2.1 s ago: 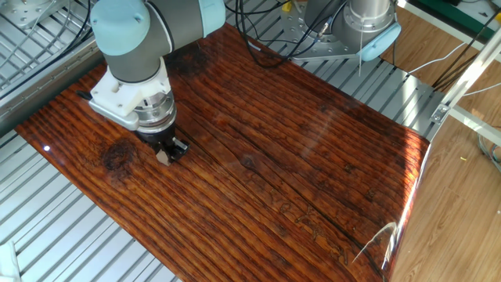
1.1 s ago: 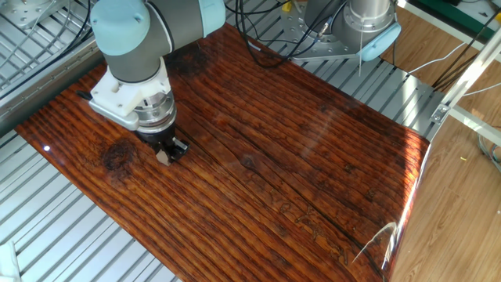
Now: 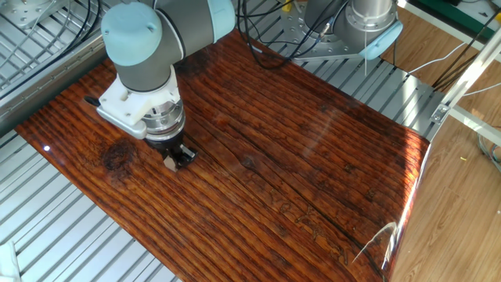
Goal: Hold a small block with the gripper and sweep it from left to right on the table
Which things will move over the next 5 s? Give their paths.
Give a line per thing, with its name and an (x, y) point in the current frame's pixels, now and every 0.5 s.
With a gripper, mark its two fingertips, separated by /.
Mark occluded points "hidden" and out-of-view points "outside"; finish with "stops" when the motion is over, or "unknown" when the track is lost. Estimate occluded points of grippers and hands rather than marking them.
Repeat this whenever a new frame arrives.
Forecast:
small wooden block: (171, 163) (172, 164) (173, 166) (175, 168) (176, 168) (177, 169) (178, 170) stops
gripper: (174, 162)/(174, 162) (175, 163)/(174, 163) (176, 165)/(176, 165) (178, 167)/(177, 166) (179, 168)/(179, 168) (180, 169)/(179, 169) (181, 170)/(180, 170) (182, 172)/(181, 171) stops

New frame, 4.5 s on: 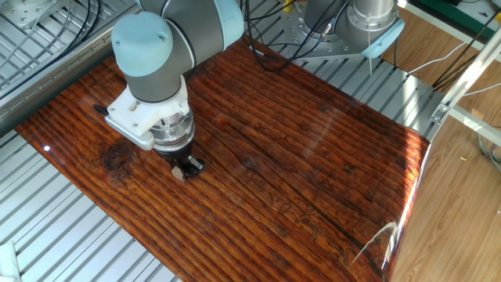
small wooden block: (179, 173) (180, 174) (180, 174) (181, 175) (183, 178) (183, 179) (184, 180) (186, 181) (189, 185) (192, 189) (194, 191)
gripper: (183, 173)/(183, 173) (184, 174)/(183, 174) (184, 175)/(184, 174) (185, 176)/(185, 175) (187, 178)/(186, 177) (188, 180)/(188, 179) (189, 181)/(189, 181) (191, 182)/(190, 182) (193, 185)/(193, 185) (196, 188)/(196, 188) (201, 194)/(201, 193)

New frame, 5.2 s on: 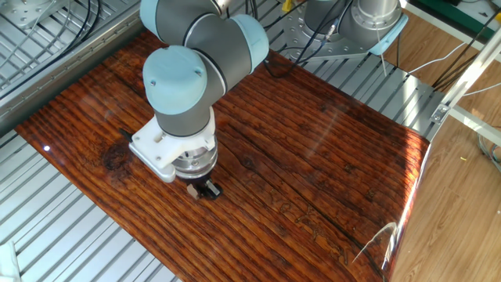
small wooden block: (194, 191) (196, 193) (198, 195) (200, 197) (203, 200) (206, 203) (212, 209) (220, 217) (224, 221) stops
gripper: (202, 194)/(202, 194) (204, 196)/(204, 196) (205, 197)/(205, 197) (207, 199)/(207, 199) (210, 203)/(210, 203) (212, 205)/(212, 205) (217, 208)/(217, 208) (224, 216)/(224, 216) (229, 219)/(229, 219) stops

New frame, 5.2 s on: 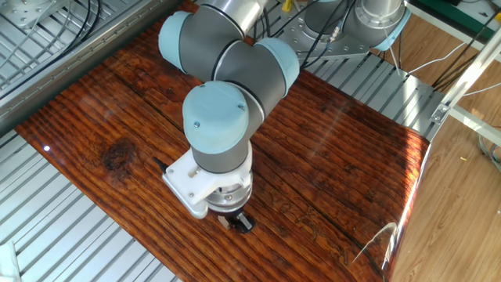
small wooden block: (225, 222) (226, 222) (228, 223) (231, 226) (236, 229) (243, 232) (246, 227) (242, 223) (227, 217) (223, 220) (227, 223)
gripper: (232, 222)/(232, 222) (236, 226)/(235, 225) (239, 229)/(239, 229) (242, 230)/(242, 229) (245, 229)/(245, 229) (248, 232)/(248, 231) (252, 226)/(252, 226) (248, 220)/(248, 220) (232, 213)/(232, 212) (225, 217)/(225, 216) (235, 229)/(234, 228)

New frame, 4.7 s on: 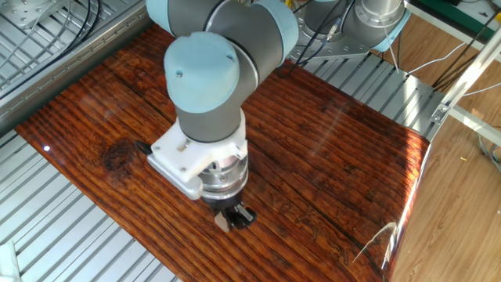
small wooden block: (223, 222) (229, 225) (235, 227) (237, 228) (237, 227) (236, 226) (236, 227) stops
gripper: (226, 218)/(226, 218) (237, 230)/(235, 228) (242, 228)/(239, 226) (242, 228)/(239, 225) (242, 228)/(240, 226) (240, 226)/(239, 225) (240, 225)/(239, 224) (239, 225)/(239, 224) (241, 226)/(240, 226) (247, 231)/(237, 222) (253, 236)/(232, 219)

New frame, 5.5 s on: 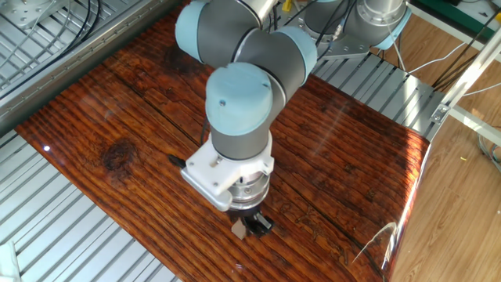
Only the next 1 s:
gripper: (251, 232)/(237, 220) (236, 223)/(236, 222) (228, 226)/(228, 226)

